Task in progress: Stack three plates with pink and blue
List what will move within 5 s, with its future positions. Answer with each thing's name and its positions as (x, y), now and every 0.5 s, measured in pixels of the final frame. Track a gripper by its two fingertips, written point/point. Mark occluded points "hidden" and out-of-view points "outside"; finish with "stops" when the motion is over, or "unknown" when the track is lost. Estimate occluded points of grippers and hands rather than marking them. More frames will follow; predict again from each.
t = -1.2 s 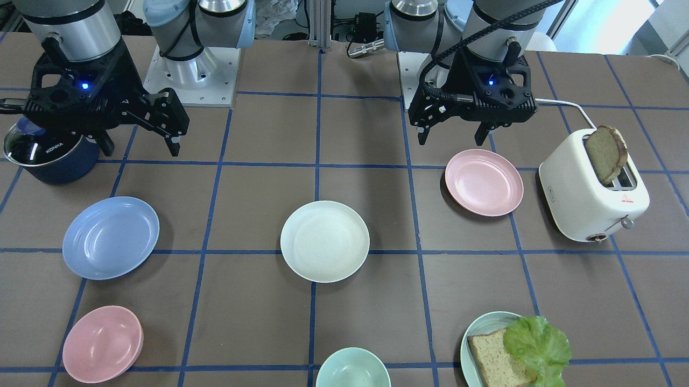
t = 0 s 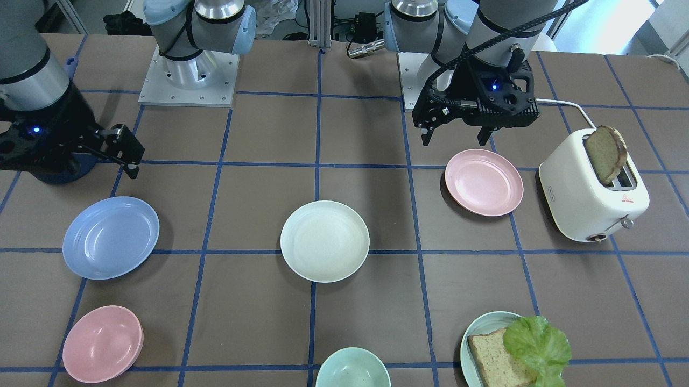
pink plate: (484, 183) (484, 183) (484, 183) (484, 189) (483, 201) (481, 214) (441, 221) (390, 227) (341, 232) (333, 236) (326, 240)
blue plate: (111, 238) (111, 238) (111, 238) (111, 238) (113, 238) (114, 238) (111, 237) (108, 237) (105, 237) (124, 238) (142, 239)
robot's left gripper: (478, 146)/(428, 145) (475, 172)/(433, 174) (479, 186)/(442, 191) (468, 192)/(437, 195) (452, 195)/(450, 195) (446, 207)/(445, 207) (397, 223)/(395, 223) (315, 237)/(313, 237) (296, 240)/(295, 241) (294, 244)/(290, 245) (312, 236)/(279, 241)
robot's right gripper: (114, 182)/(62, 179) (76, 216)/(30, 216) (69, 238)/(32, 242) (77, 239)/(46, 243) (83, 237)/(60, 239) (83, 236)/(67, 238) (75, 237)/(73, 237) (64, 236)/(62, 237) (62, 235)/(61, 235) (69, 235)/(67, 235) (92, 232)/(90, 232)

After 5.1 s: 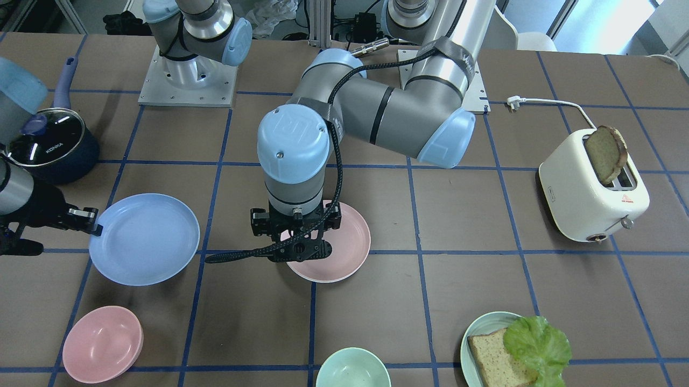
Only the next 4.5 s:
blue plate: (144, 239) (222, 235) (281, 234) (307, 238) (317, 239) (322, 239) stops
robot's left gripper: (319, 233)/(281, 237) (398, 193)/(346, 187) (451, 169)/(399, 164) (472, 164)/(420, 162) stops
robot's right gripper: (101, 231)/(99, 231) (177, 219)/(176, 219) (249, 220)/(248, 219) (274, 222)/(273, 221) (278, 224)/(270, 223) (267, 236)/(234, 230) (226, 229)/(180, 225) (203, 177)/(149, 173) (191, 151)/(131, 152) (190, 150)/(130, 151)

